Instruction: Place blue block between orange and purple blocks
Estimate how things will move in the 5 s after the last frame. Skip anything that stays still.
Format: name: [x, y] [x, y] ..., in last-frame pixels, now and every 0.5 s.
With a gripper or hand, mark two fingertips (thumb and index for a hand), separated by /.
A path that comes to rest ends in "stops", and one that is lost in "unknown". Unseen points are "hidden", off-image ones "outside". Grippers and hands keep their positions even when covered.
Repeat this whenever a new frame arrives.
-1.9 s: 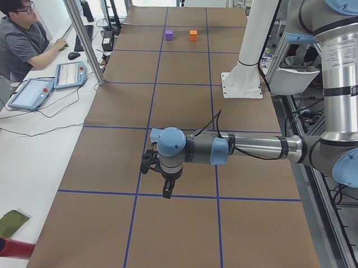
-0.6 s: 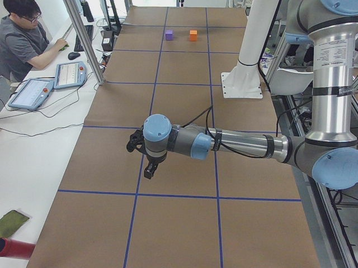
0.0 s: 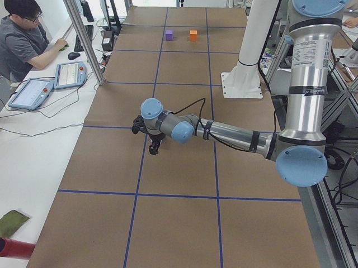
light blue block: hidden hidden [157, 136] [156, 133] [156, 129] [159, 109] [168, 93] [177, 80] stops
person's hand: [63, 40]/[67, 44] [63, 40]/[67, 44] [63, 40]/[67, 44] [63, 40]/[67, 44] [63, 40]/[67, 44] [62, 39]/[66, 42] [61, 38]/[65, 41] [60, 37]/[63, 40] [57, 37]/[61, 39] [55, 38]/[59, 39] [59, 39]/[63, 41]
robot's left gripper: [156, 153]/[163, 138] [159, 141]/[164, 128] [159, 140]/[164, 128] [153, 141]/[158, 130] [153, 134]/[156, 128] [158, 108]/[159, 101] [171, 88]/[171, 83] [176, 83]/[176, 78] [174, 80]/[175, 72] [164, 94]/[166, 83] [145, 134]/[152, 121]
robot's right gripper: [182, 9]/[180, 5] [182, 9]/[180, 5] [182, 9]/[180, 5] [182, 9]/[180, 5] [182, 9]/[180, 5] [182, 9]/[180, 5] [182, 9]/[181, 5] [182, 9]/[181, 5] [181, 8]/[179, 4] [176, 11]/[173, 7] [171, 25]/[169, 21]

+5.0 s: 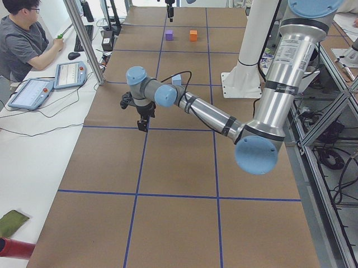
light blue block: [177, 80] [177, 80] [177, 80] [177, 80] [177, 80] [176, 75] [176, 64] [177, 48] [177, 32] [179, 33] [181, 34]
robot's left gripper: [146, 131]/[153, 118] [137, 181]/[147, 163] [148, 210]/[157, 188] [150, 211]/[158, 189] [150, 211]/[158, 189] [152, 210]/[159, 187] [157, 210]/[161, 187] [158, 205]/[161, 183] [157, 204]/[161, 182] stops
robot's right gripper: [171, 23]/[169, 19] [176, 47]/[174, 42] [176, 69]/[174, 62] [176, 82]/[174, 74] [176, 84]/[174, 76] [175, 82]/[175, 78] [172, 62]/[172, 58] [173, 41]/[173, 38] [179, 32]/[180, 29] [180, 34]/[181, 31] [180, 35]/[180, 32]

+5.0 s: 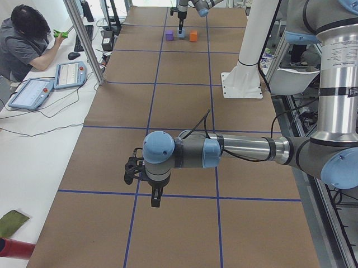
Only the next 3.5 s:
robot's left gripper: [157, 202]/[160, 179] [157, 202]/[160, 179] [157, 202]/[160, 179] [157, 202]/[160, 179] [159, 202]/[163, 180] [156, 196]/[161, 174] stops
robot's right gripper: [180, 35]/[180, 32] [179, 34]/[179, 30] [178, 24]/[178, 21] [181, 9]/[179, 5] [183, 5]/[182, 1] stops

